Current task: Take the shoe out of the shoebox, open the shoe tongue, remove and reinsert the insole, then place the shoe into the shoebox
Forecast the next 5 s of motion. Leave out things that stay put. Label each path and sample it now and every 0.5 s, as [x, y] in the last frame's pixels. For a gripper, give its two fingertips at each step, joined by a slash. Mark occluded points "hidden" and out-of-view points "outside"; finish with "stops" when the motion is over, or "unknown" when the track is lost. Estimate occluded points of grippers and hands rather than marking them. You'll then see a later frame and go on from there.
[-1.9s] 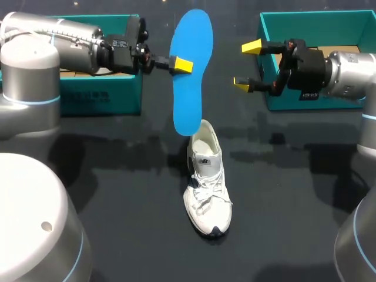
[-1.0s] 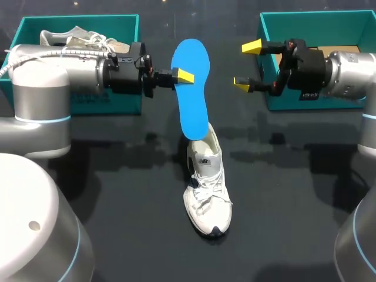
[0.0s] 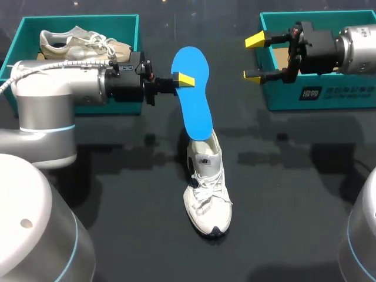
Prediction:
robot's right gripper: [245, 45]/[244, 73] [237, 22]/[249, 53] [215, 14]/[243, 39] [187, 13]/[225, 28] [165, 24]/[208, 31] [153, 33]/[197, 32] [140, 38]/[184, 38] [150, 42]/[193, 42] [151, 37]/[194, 39] [175, 34]/[216, 41] [194, 32]/[233, 45]

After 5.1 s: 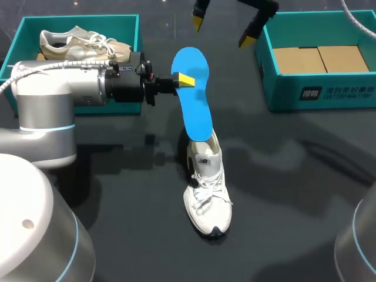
blue and black insole: [193, 92] [193, 92] [193, 92] [193, 91] [191, 85] [187, 69] [184, 51] [183, 46] [184, 49] [184, 54] [186, 61]
robot's left gripper: [194, 84]/[194, 83] [194, 84]/[194, 83] [194, 84]/[194, 83] [194, 84]/[194, 83] [192, 80]/[192, 79] [186, 68]/[186, 68] [187, 55]/[187, 56] [185, 56]/[186, 57] stops
robot's right gripper: [198, 32]/[236, 47] [214, 37]/[246, 58] [222, 46]/[245, 72] [227, 50]/[240, 80] [229, 53]/[235, 84] [229, 56]/[233, 87] stops

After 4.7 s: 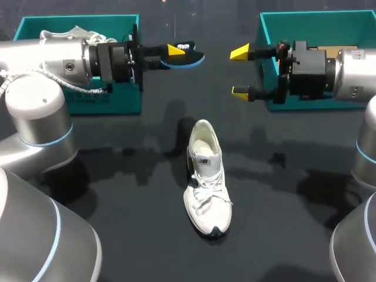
blue and black insole: [183, 56] [188, 64] [192, 69] [197, 70] [199, 70] [200, 71] [200, 71] [203, 71] [205, 71] [208, 71] [211, 70]
robot's left gripper: [184, 56]/[184, 58] [188, 61]/[188, 63] [193, 68]/[193, 70] [199, 65]/[199, 67] [201, 66]/[201, 68] [202, 67]/[202, 69] [201, 68]/[201, 69] [201, 68]/[201, 70] [198, 65]/[197, 77] [184, 55]/[180, 87] [174, 53]/[168, 89]
robot's right gripper: [230, 57]/[232, 88] [230, 58]/[232, 88] [219, 62]/[224, 88] [203, 68]/[209, 91] [198, 73]/[200, 83] [198, 76]/[200, 84] [199, 78]/[200, 84] [198, 79]/[199, 82] [201, 78]/[201, 80] [207, 80]/[207, 81] [210, 76]/[210, 77]

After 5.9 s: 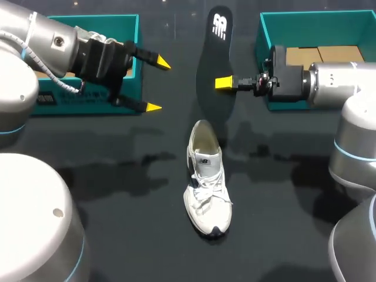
blue and black insole: [216, 68] [218, 68] [220, 76] [222, 89] [220, 94] [216, 94] [212, 94] [212, 94] [212, 93] [208, 92] [207, 91]
robot's left gripper: [167, 72]/[160, 107] [166, 73]/[159, 106] [165, 98]/[161, 128] [165, 115]/[161, 143] [170, 121]/[167, 149] [173, 127]/[168, 154] [179, 132]/[174, 158] [184, 135]/[179, 161] stops
robot's right gripper: [215, 84]/[215, 85] [216, 85]/[216, 86] [218, 98]/[218, 98] [218, 108]/[218, 108] [219, 111]/[219, 111] [214, 111]/[214, 111] [210, 113]/[209, 113] [208, 111]/[207, 111] [210, 111]/[210, 111] [203, 111]/[203, 110] [204, 111]/[204, 110]

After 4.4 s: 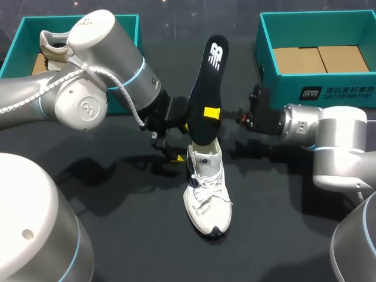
blue and black insole: [208, 92] [207, 90] [206, 93] [205, 101] [204, 109] [204, 117] [206, 124] [204, 127] [200, 125] stops
robot's right gripper: [204, 112]/[204, 111] [204, 110]/[204, 110] [203, 114]/[203, 113] [204, 120]/[204, 120] [204, 128]/[204, 128] [203, 137]/[203, 137] [207, 148]/[207, 147] [205, 148]/[205, 148] [203, 146]/[203, 145] [202, 145]/[202, 144] [201, 142]/[200, 141]

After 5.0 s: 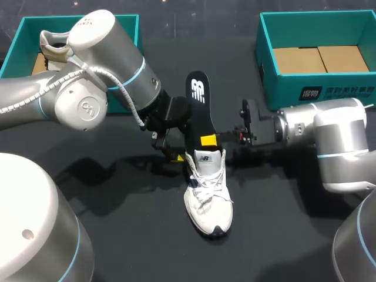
blue and black insole: [200, 125] [201, 125] [204, 134] [206, 142] [206, 142] [207, 149] [207, 155] [206, 158] [206, 164] [206, 171] [206, 173]
robot's right gripper: [201, 142]/[200, 141] [197, 133]/[197, 131] [199, 138]/[198, 137] [203, 151]/[203, 150] [198, 142]/[198, 140] [197, 137]/[197, 137] [199, 151]/[199, 151] [197, 137]/[197, 135] [197, 150]/[197, 150] [193, 142]/[193, 140] [196, 147]/[196, 147]

